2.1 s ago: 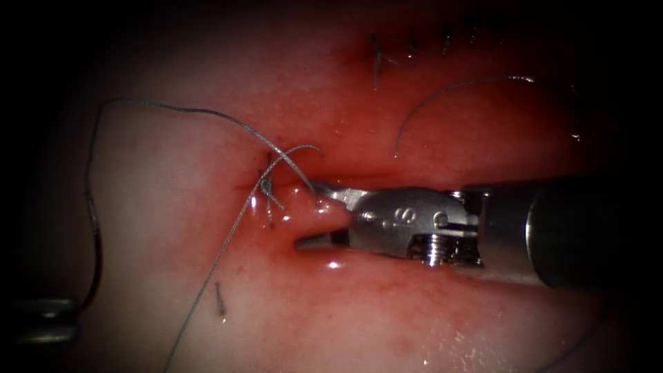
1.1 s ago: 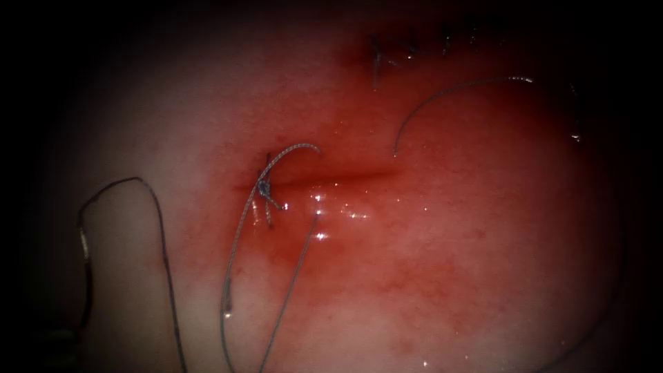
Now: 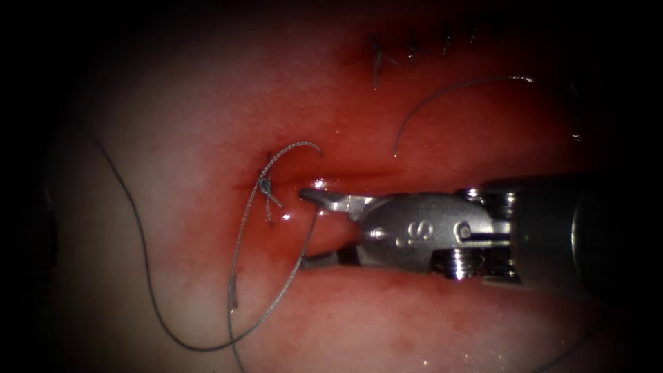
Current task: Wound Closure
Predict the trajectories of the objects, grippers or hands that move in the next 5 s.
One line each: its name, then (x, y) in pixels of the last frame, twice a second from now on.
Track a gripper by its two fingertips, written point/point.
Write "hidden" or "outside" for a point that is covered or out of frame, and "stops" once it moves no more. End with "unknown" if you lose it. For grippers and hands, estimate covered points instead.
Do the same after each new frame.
curved suture needle: (50, 233) (55, 237) (61, 239) (62, 240) (61, 240) (61, 240) (63, 240) stops
braided suture thread: (278, 240) (278, 240) (285, 240) (301, 240) (317, 234) (320, 233) (322, 233) (322, 233) (322, 233) (319, 231) (298, 222)
left gripper: (47, 273)/(46, 294) (53, 276)/(52, 297) (62, 278)/(61, 299) (64, 279)/(63, 300) (62, 278)/(61, 300) (62, 278)/(60, 300) (64, 279)/(63, 301) stops
right gripper: (299, 194)/(299, 263) (313, 180)/(314, 241) (310, 251)/(309, 261) (304, 310)/(302, 320) outside outside (345, 231)/(358, 304) (314, 182)/(321, 238) (305, 204)/(305, 230) (312, 257)/(311, 268) outside

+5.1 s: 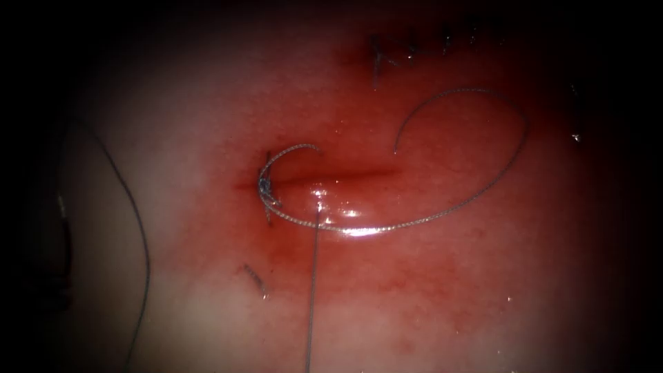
braided suture thread: (294, 221) (287, 222) (305, 217) (311, 220) (313, 220) (313, 220) (313, 220) (313, 220) (298, 224) (284, 228) (264, 234)
right gripper: outside outside (366, 270)/(382, 347) (468, 261)/(473, 343) (452, 203)/(455, 282) (381, 179)/(385, 241) (341, 185)/(343, 222) (300, 191)/(300, 203) (319, 266)/(318, 279) (337, 342)/(336, 355) outside

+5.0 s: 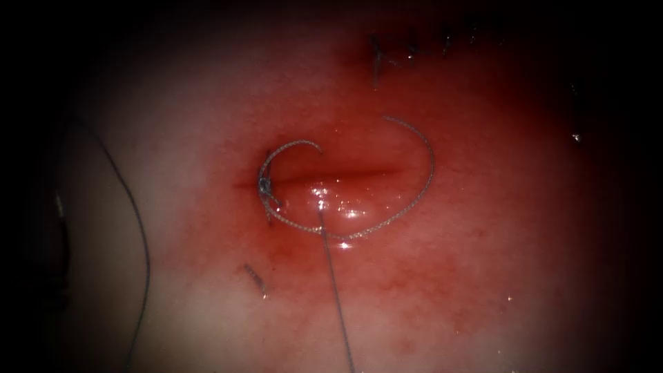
braided suture thread: (264, 234) (267, 232) (304, 234) (315, 229) (317, 229) (315, 234) (293, 254) (260, 257) (247, 254) (257, 255) (272, 257)
right gripper: outside outside (360, 262)/(377, 336) (342, 203)/(353, 270) (319, 196)/(324, 240) (315, 217)/(315, 228) (335, 282)/(334, 294) outside outside (450, 231)/(451, 307) (379, 165)/(380, 236)

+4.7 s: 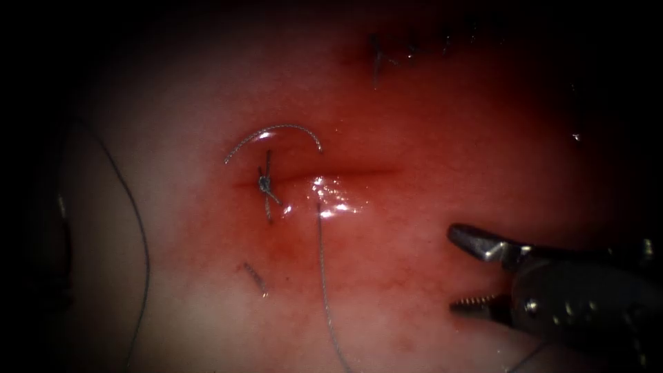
curved suture needle: (66, 241) (67, 241) (67, 241) (69, 240) (71, 237) (73, 233) (90, 214) (97, 201) (138, 245) (148, 256) (148, 256)
braided suture thread: (263, 256) (278, 257) (284, 258) (284, 257) (285, 255) (286, 254) (288, 250) (294, 240) stops
left gripper: (70, 282)/(70, 304) (70, 282)/(71, 304) (70, 282)/(71, 304) (72, 280)/(74, 301) (76, 276)/(77, 297) (80, 271)/(81, 290) (106, 250)/(109, 267) (104, 198)/(112, 237) (68, 191)/(105, 253) (205, 214)/(221, 296) (316, 249)/(313, 311)
right gripper: (450, 231)/(451, 307) (333, 121)/(332, 189) (274, 87)/(274, 147) (269, 98)/(270, 143) (276, 105)/(275, 131) (279, 110)/(276, 121) (279, 97)/(275, 110) (348, 19)/(327, 59) (393, 26)/(381, 92) (430, 45)/(430, 116) (438, 49)/(440, 121)

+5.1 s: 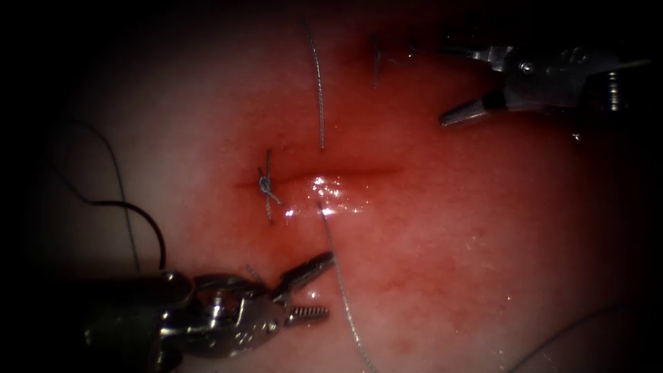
braided suture thread: (290, 238) (290, 238) (290, 238) (288, 241) (284, 245) (281, 248) (276, 242) (279, 232) (282, 221) (283, 215) (281, 213)
left gripper: (335, 257)/(328, 312) (319, 280)/(315, 322) (333, 272)/(328, 349) (343, 280)/(339, 343) (348, 292)/(347, 327) (345, 297)/(345, 310) (315, 271)/(314, 294) (343, 251)/(338, 310) (371, 230)/(362, 327) (421, 235)/(420, 304) (445, 248)/(448, 294)
right gripper: (438, 49)/(440, 121) (424, 57)/(426, 128) (421, 59)/(422, 130) (397, 74)/(401, 146) (367, 92)/(375, 165) (325, 119)/(339, 193) (257, 167)/(275, 234) (260, 150)/(270, 189) (263, 133)/(264, 144) (268, 117)/(269, 128) (272, 108)/(273, 119)

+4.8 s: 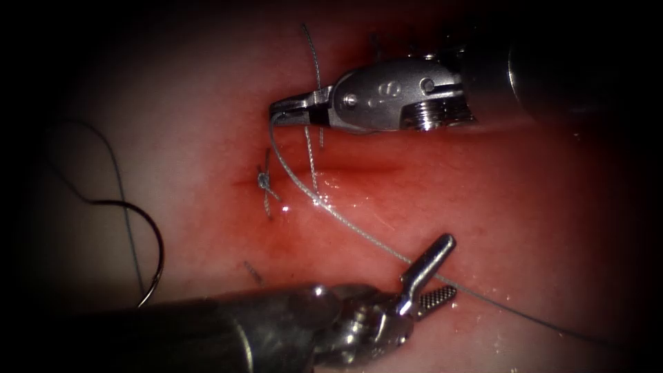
braided suture thread: (284, 211) (277, 216) (269, 221) (262, 226) (252, 215) (242, 204) (243, 203) (242, 199) (245, 190) (257, 191) (270, 198)
left gripper: (452, 238)/(456, 290) (434, 262)/(438, 301) (417, 286)/(419, 312) (400, 310)/(401, 322) (277, 262)/(280, 273) (155, 214)/(159, 223) (156, 218)/(160, 229) (166, 216)/(168, 228) (185, 193)/(187, 205) (244, 185)/(245, 197) (312, 190)/(310, 202)
right gripper: (270, 108)/(271, 119) (273, 107)/(275, 119) (277, 107)/(278, 118) (280, 107)/(281, 118) (285, 113)/(286, 125) (290, 119)/(292, 132) (307, 128)/(318, 160) (303, 68)/(318, 130) (270, 86)/(276, 116) (242, 99)/(242, 110) (224, 93)/(224, 106)

